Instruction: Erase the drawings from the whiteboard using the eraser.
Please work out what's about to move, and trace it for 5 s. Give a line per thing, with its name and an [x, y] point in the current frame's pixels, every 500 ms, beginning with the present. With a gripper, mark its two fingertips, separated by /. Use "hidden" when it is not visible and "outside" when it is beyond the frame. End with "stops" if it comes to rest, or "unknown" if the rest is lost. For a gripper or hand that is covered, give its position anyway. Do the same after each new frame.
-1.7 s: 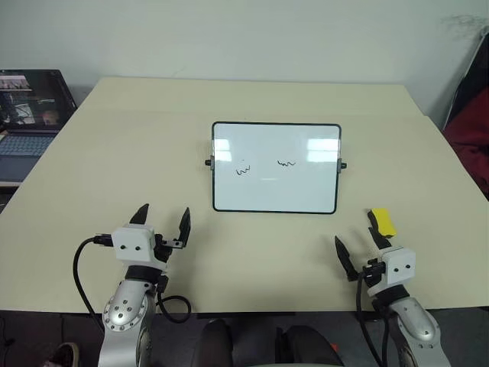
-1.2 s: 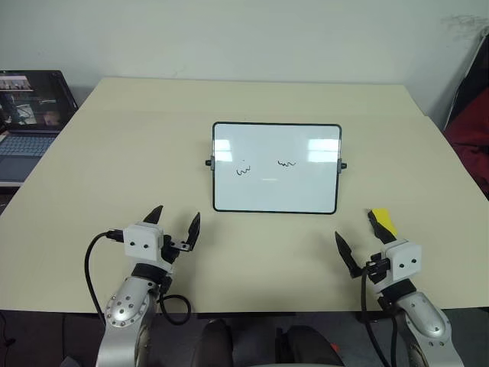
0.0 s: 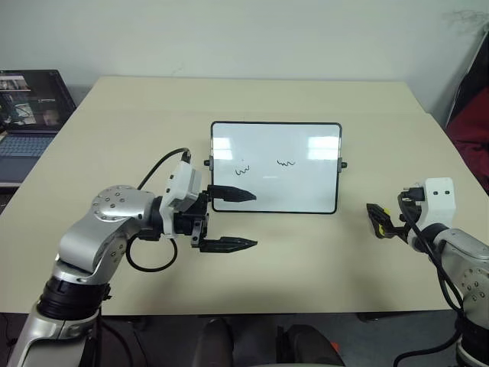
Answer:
yellow and black eraser: [382, 222] [382, 222] [383, 222] [384, 220] [383, 219] [381, 219] [381, 219] [369, 210] [313, 180] [257, 150] [236, 162]
left gripper: [257, 198]/[258, 242] [259, 199]/[260, 244] [261, 201]/[263, 246] [259, 202]/[262, 245] [254, 202]/[260, 243] [253, 201]/[259, 242] [254, 200]/[260, 243] [237, 187]/[251, 224] [204, 180]/[225, 210] [170, 173]/[198, 195] [165, 175]/[193, 197]
right gripper: [367, 203]/[403, 199] [365, 209]/[401, 202] [363, 215]/[399, 206] [370, 212]/[393, 208] [370, 210]/[392, 208] [368, 211]/[390, 208] [368, 210]/[390, 207] [356, 201]/[378, 198] [301, 175]/[321, 169] [245, 150]/[264, 140] [227, 165]/[243, 153]

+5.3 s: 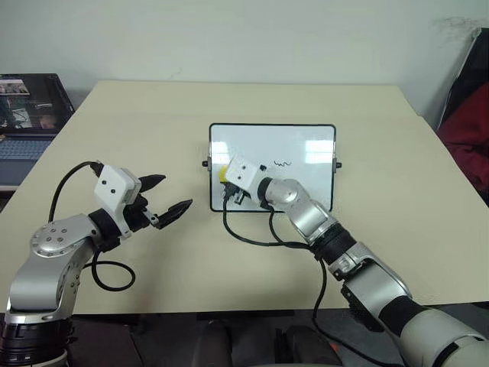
yellow and black eraser: [231, 177] [230, 152] [236, 145] [232, 169] [259, 163] [297, 151] [303, 141] [273, 173] [269, 155] [266, 152] [258, 181]
left gripper: [166, 177]/[193, 200] [161, 175]/[189, 198] [170, 178]/[195, 203] [179, 177]/[202, 204] [194, 174]/[215, 202] [213, 167]/[229, 199] [216, 167]/[232, 200] [216, 168]/[232, 199] [202, 168]/[221, 196] stops
right gripper: [222, 182]/[238, 170] [222, 156]/[239, 144] [225, 148]/[242, 137] [222, 172]/[239, 160] [248, 165]/[265, 152] [284, 151]/[303, 140] [292, 141]/[309, 131] [265, 175]/[278, 164] [257, 157]/[273, 144] [258, 156]/[270, 143] [248, 184]/[260, 172]

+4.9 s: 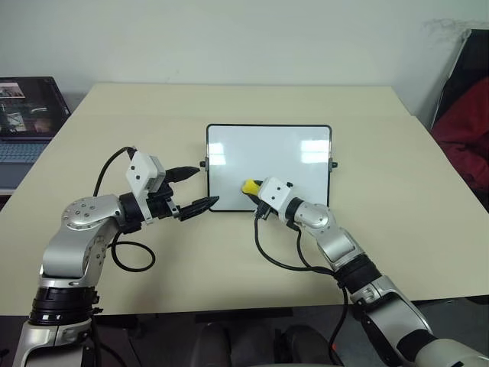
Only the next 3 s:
yellow and black eraser: [254, 190] [270, 144] [335, 188] [380, 213] [389, 210] stops
left gripper: [200, 170]/[219, 196] [207, 170]/[225, 199] [241, 181]/[253, 219] [284, 210]/[280, 258] [279, 204]/[280, 250] [239, 188]/[255, 220] [155, 198]/[193, 203]
right gripper: [246, 194]/[257, 181] [257, 144]/[274, 133] [321, 185]/[342, 180] [368, 208]/[388, 203] [377, 195]/[402, 193] [368, 183]/[406, 181] [333, 219]/[369, 213]

